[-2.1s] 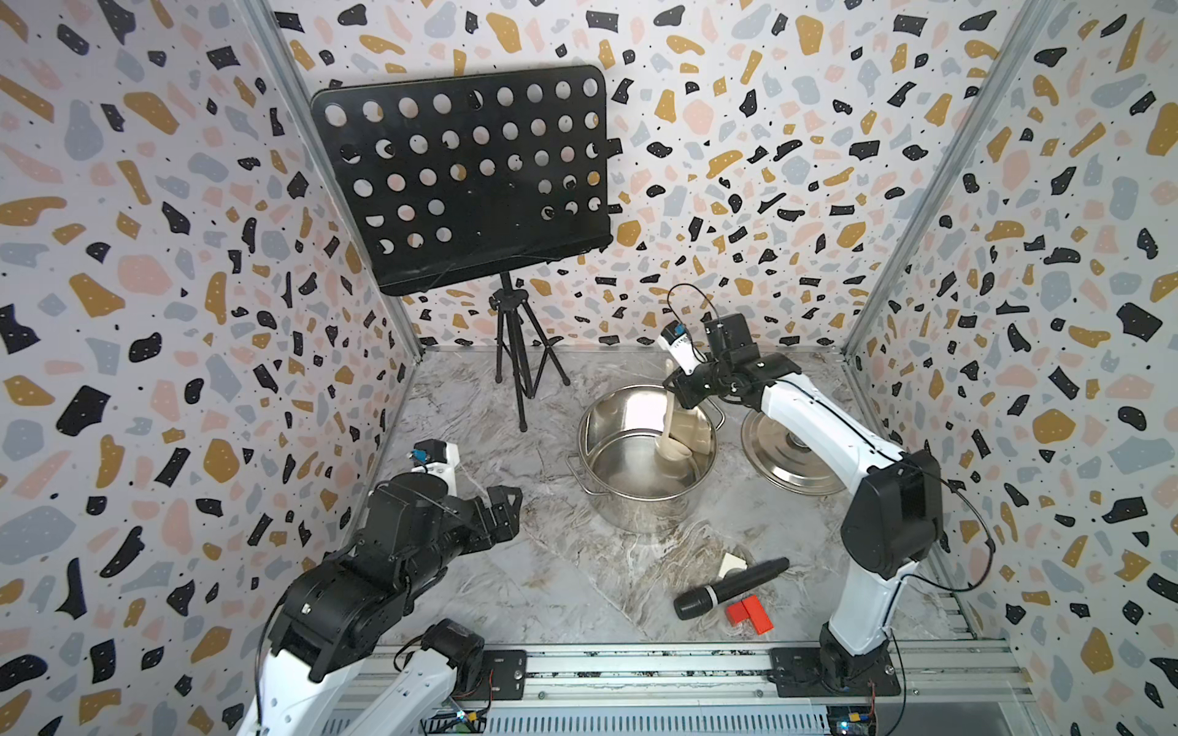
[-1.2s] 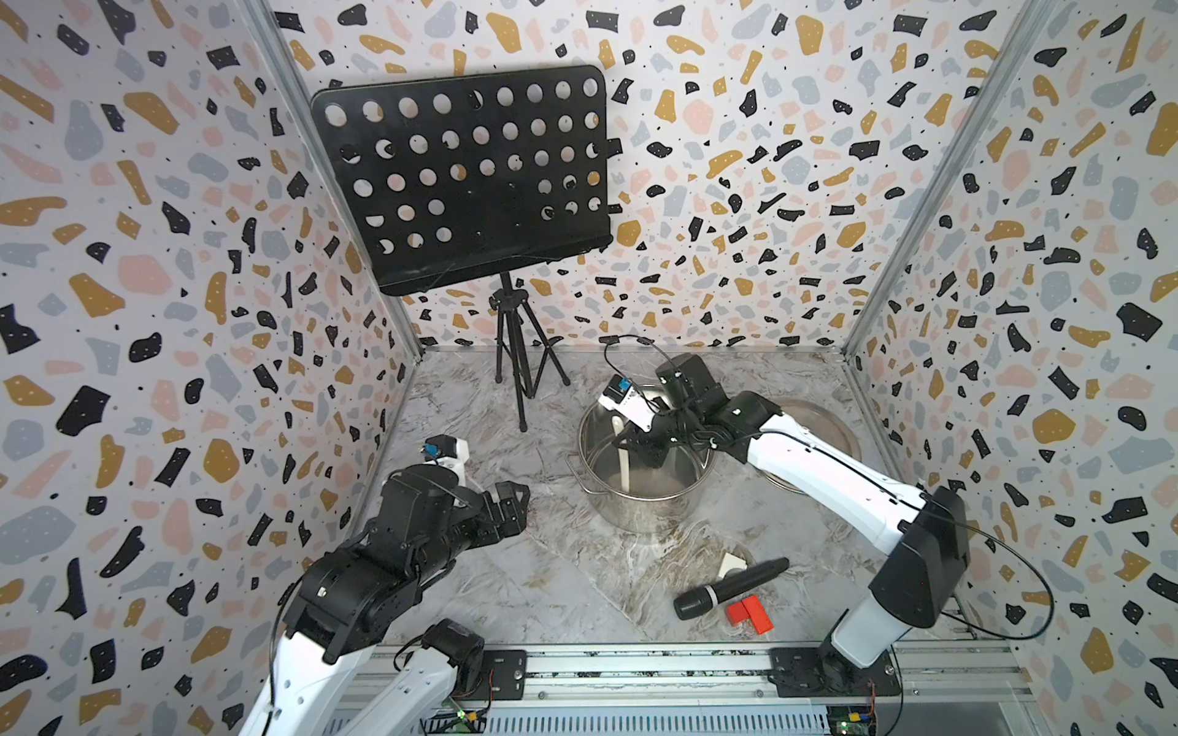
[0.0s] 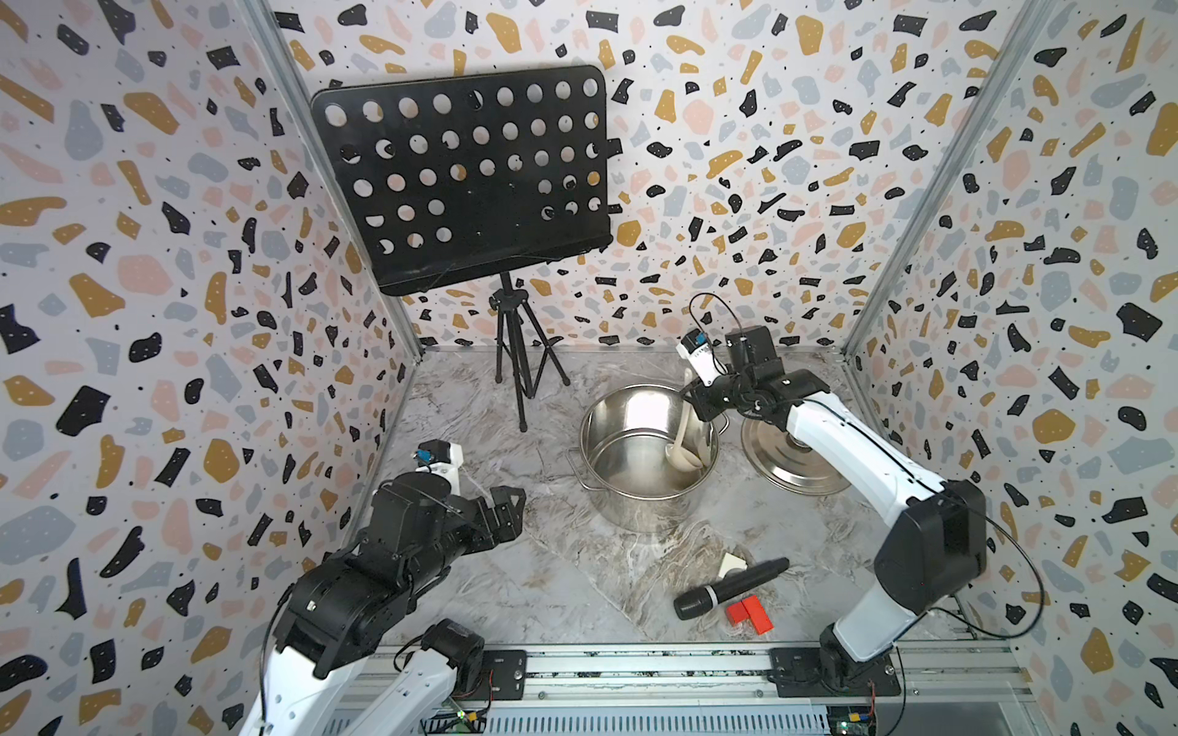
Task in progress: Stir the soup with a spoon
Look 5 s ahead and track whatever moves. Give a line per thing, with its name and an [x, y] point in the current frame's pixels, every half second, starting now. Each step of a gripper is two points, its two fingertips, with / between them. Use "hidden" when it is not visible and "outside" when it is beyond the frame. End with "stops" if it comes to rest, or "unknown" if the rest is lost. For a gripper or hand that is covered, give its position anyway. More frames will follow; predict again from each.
cream ladle: [685, 434] [659, 475] [616, 446] [661, 420] [687, 451] [630, 467] [611, 438] [669, 439] [656, 460] [636, 450] [643, 433]
robot's left gripper: [470, 507]/[524, 494] [477, 503]/[530, 490] [476, 510]/[529, 498] [511, 517]/[560, 519] [499, 498]/[550, 505] [492, 496]/[544, 502] [491, 499]/[543, 504] stops
robot's right gripper: [682, 394]/[684, 392] [650, 441]/[652, 438] [601, 410]/[604, 408] [665, 376]/[668, 375] [692, 413]/[694, 411] [626, 434]/[628, 431] [605, 399]/[607, 396] [678, 390]/[681, 388] [662, 430]/[664, 428] [623, 414]/[625, 412] [654, 379]/[657, 378]

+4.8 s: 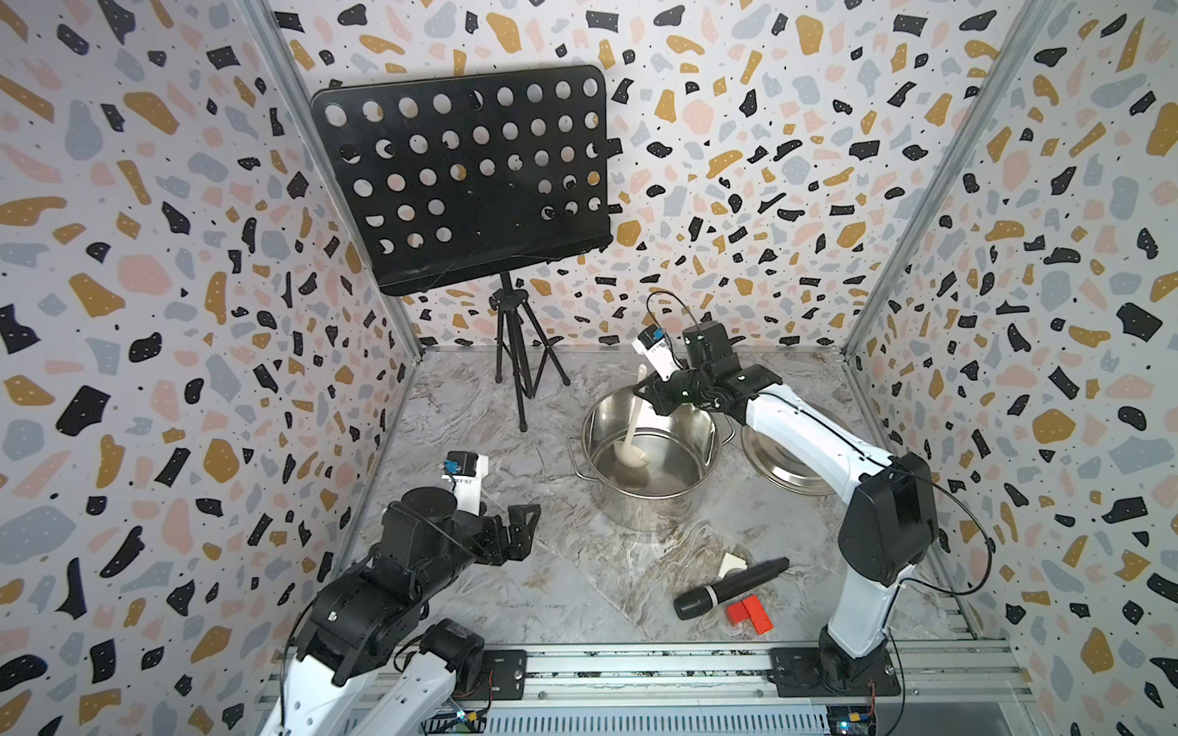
cream ladle: [631, 427] [666, 445] [662, 460] [630, 451] [648, 434] [673, 445] [623, 459] [635, 418] [677, 442] [631, 455] [637, 423]
robot's right gripper: [635, 389]/[637, 387] [688, 393]/[691, 392] [662, 434]/[664, 432] [618, 417]/[620, 415] [649, 379]/[651, 377] [683, 412]/[686, 410] [614, 429]/[616, 426] [625, 381]/[627, 379] [683, 402]/[686, 400] [625, 433]/[627, 429] [615, 388]/[617, 385]

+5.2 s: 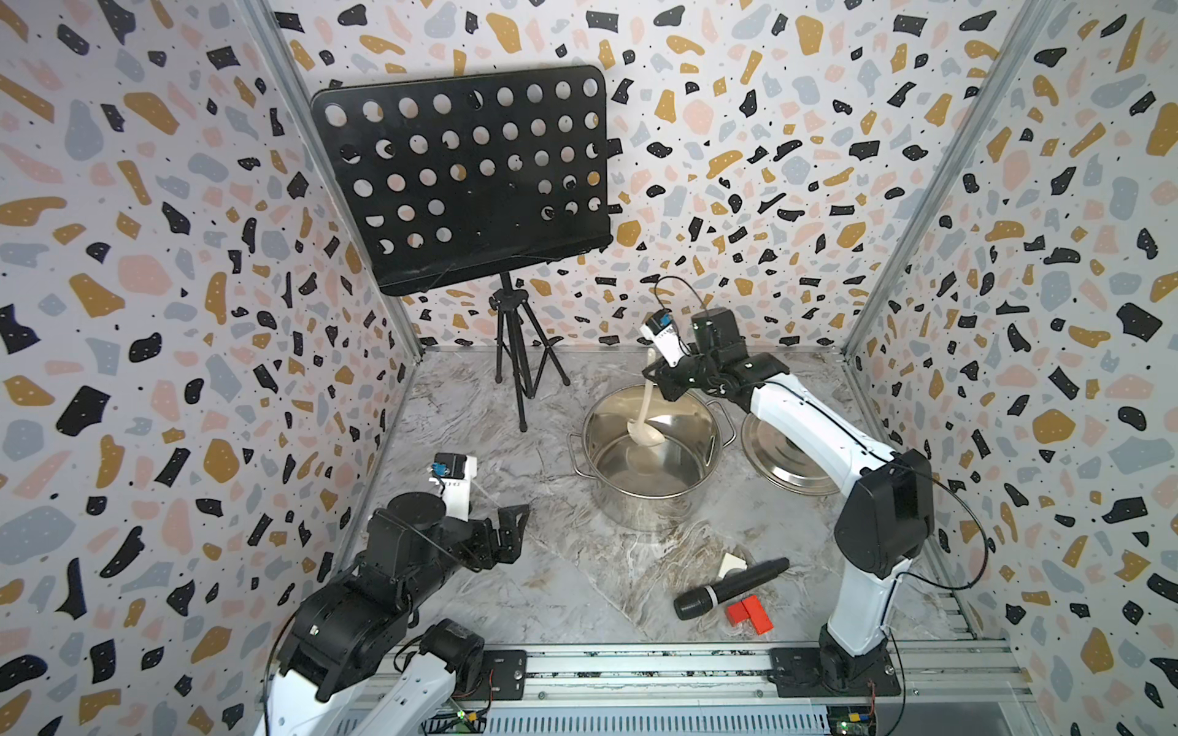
cream ladle: [644, 408] [685, 442] [628, 464] [615, 429] [648, 408] [644, 450] [682, 520] [716, 519] [768, 495] [766, 475] [771, 484]
robot's left gripper: [472, 505]/[527, 509] [474, 504]/[529, 508] [477, 501]/[532, 505] [474, 502]/[529, 506] [471, 473]/[528, 484] [457, 446]/[518, 457] [445, 467]/[505, 473] [444, 476]/[504, 481] [455, 480]/[512, 485] stops
robot's right gripper: [643, 373]/[645, 371] [687, 403]/[689, 401] [627, 430]/[629, 427] [611, 394]/[613, 391] [672, 350]/[674, 349] [674, 395]/[676, 395] [726, 469]/[727, 470] [768, 476]/[769, 478] [821, 460]/[823, 463] [834, 466]/[835, 469] [833, 480]/[833, 484]

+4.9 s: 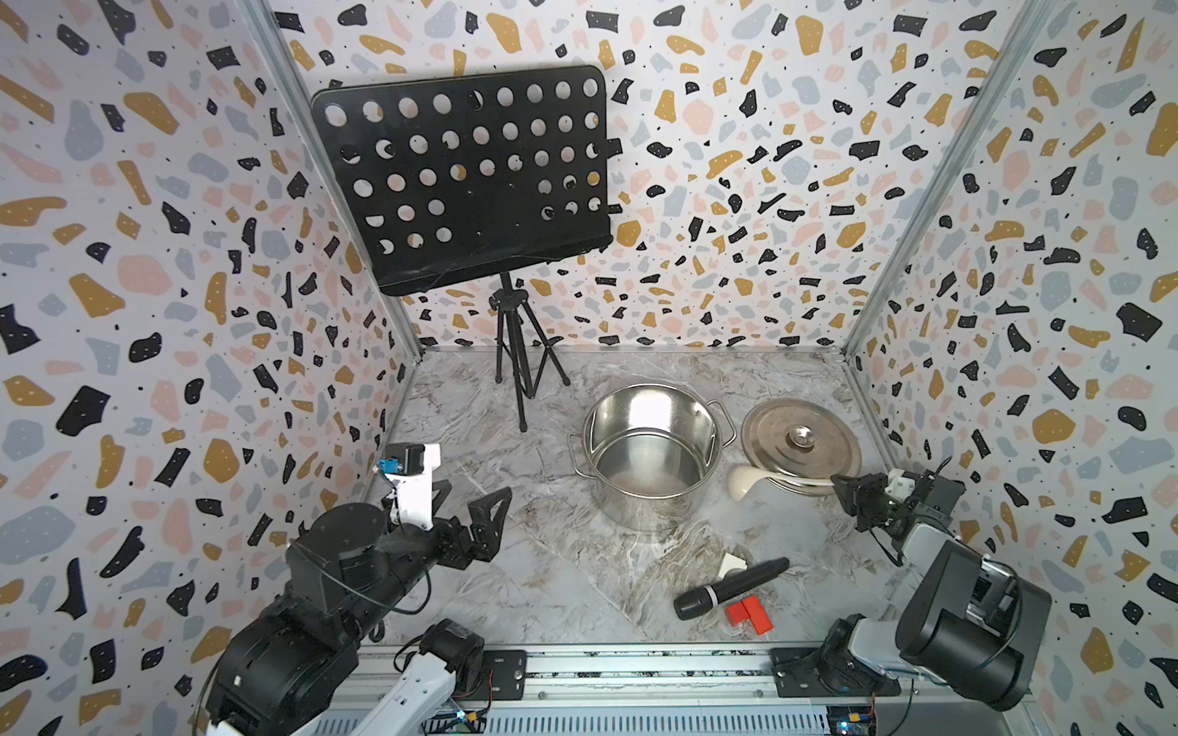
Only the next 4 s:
cream ladle: [771, 480] [771, 510] stops
robot's left gripper: [451, 483]/[510, 491] [453, 483]/[511, 491] [454, 484]/[512, 491] [459, 466]/[520, 473] [457, 485]/[509, 486] [465, 473]/[514, 477] [478, 457]/[525, 462] stops
robot's right gripper: [834, 479]/[834, 483] [826, 497]/[827, 505] [841, 499]/[848, 520] [871, 422]/[903, 448] [779, 440]/[824, 443] [768, 463]/[811, 460] stops

